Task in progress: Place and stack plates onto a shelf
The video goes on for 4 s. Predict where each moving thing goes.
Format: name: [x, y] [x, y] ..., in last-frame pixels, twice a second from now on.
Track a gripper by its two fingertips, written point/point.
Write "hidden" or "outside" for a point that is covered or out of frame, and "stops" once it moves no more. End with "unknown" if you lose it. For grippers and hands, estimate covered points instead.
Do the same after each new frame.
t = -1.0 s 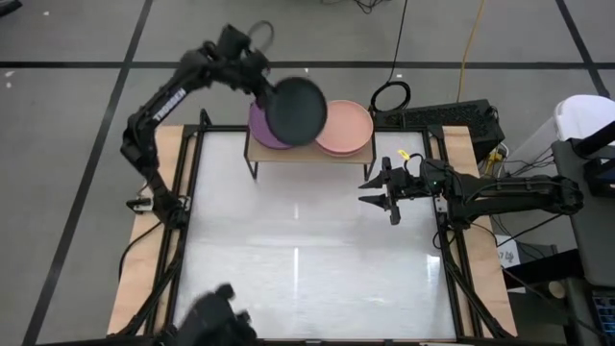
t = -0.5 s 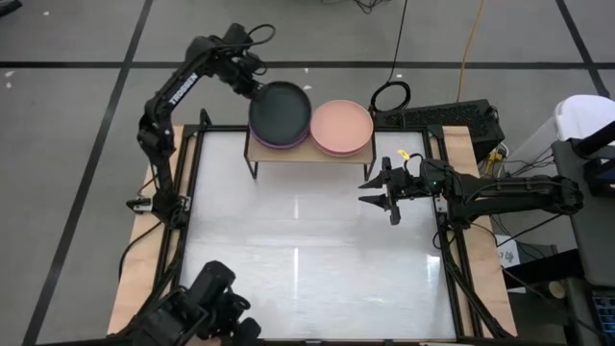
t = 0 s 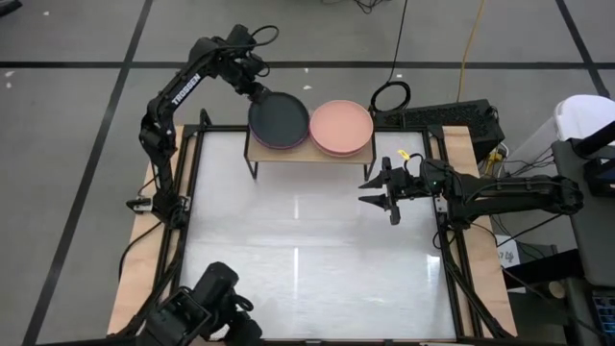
robot's left gripper: [256, 96]/[262, 100] [253, 57]/[258, 63] [275, 89]/[277, 93] [271, 132]/[272, 135] [263, 148]/[264, 151] stops

